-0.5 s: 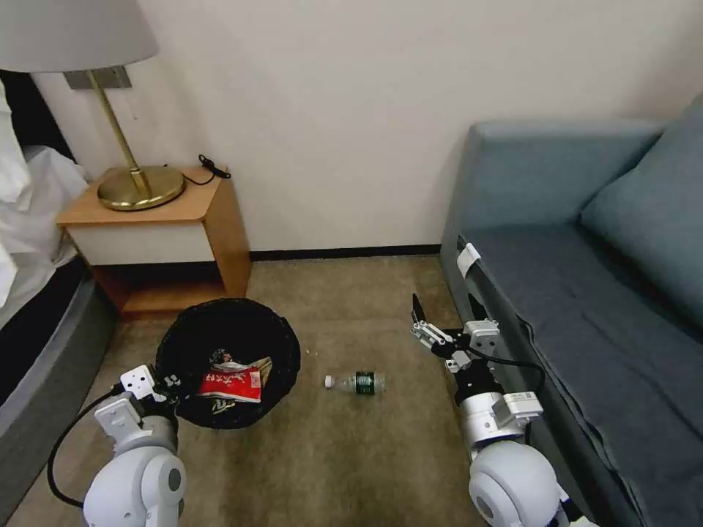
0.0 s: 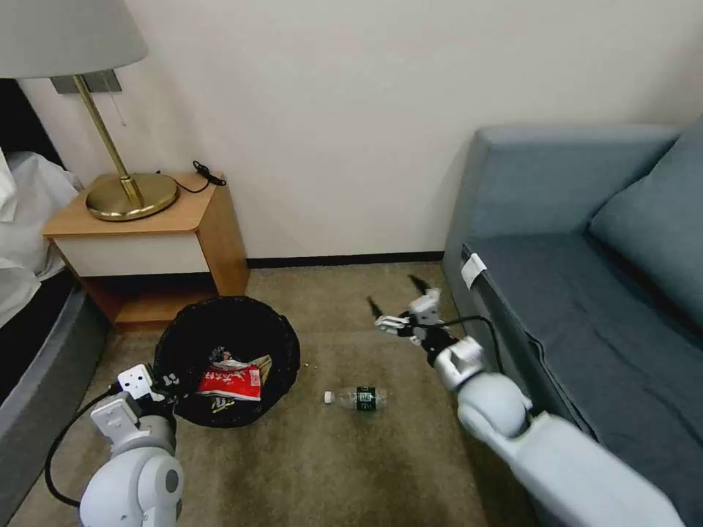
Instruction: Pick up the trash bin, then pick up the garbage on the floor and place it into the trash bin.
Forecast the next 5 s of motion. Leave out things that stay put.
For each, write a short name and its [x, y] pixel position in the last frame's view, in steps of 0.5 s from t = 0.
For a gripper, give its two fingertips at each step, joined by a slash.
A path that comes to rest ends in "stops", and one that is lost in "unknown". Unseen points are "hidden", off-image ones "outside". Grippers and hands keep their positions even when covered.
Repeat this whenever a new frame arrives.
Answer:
trash bin with black liner: [226, 362] [225, 363] [224, 364] [223, 366] [224, 366] [226, 366] [227, 366] [228, 366] [236, 371] stops
clear plastic bottle with green label: [357, 399] [357, 399] [357, 399] [357, 399] [355, 401] [354, 404] [351, 408] [349, 404] [335, 297] [239, 312] [220, 354]
robot's left gripper: [167, 371]/[168, 370] [165, 371]/[166, 371] [167, 372]/[168, 372] [164, 375]/[165, 374] [165, 376]/[167, 375] [167, 376]/[169, 375] [168, 376]/[170, 375] [169, 375]/[171, 375] [180, 380]/[182, 380] [182, 380]/[183, 379] [184, 376]/[185, 375]
robot's right gripper: [412, 278]/[371, 299] [365, 315]/[355, 351] [366, 372]/[370, 407] [356, 383]/[358, 417] [362, 387]/[362, 421] [362, 392]/[361, 424] [362, 405]/[361, 425] [360, 408]/[359, 415] [356, 290]/[353, 296] [242, 324]/[237, 333] [229, 362]/[220, 377]

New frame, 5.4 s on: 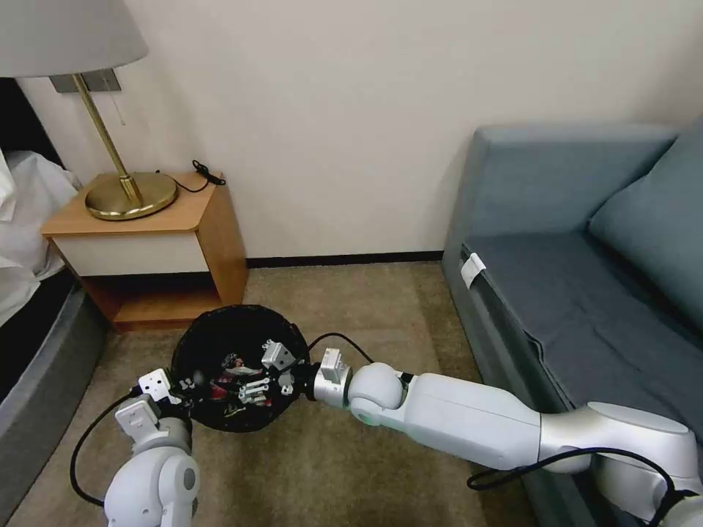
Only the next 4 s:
trash bin with black liner: [241, 369] [237, 381] [236, 396] stops
robot's left gripper: [183, 376]/[184, 375] [182, 396]/[183, 395] [188, 423]/[189, 422] [179, 429]/[191, 417] [155, 390]/[195, 367] [166, 344]/[216, 336] [183, 336]/[235, 333] [169, 334]/[226, 332] [170, 338]/[226, 335]
robot's right gripper: [242, 348]/[221, 384] [253, 311]/[227, 354] [265, 307]/[239, 350] [272, 307]/[246, 349] [287, 296]/[259, 334] [418, 220]/[373, 237] [536, 248]/[469, 250] [508, 278]/[446, 274] [506, 280]/[445, 276]

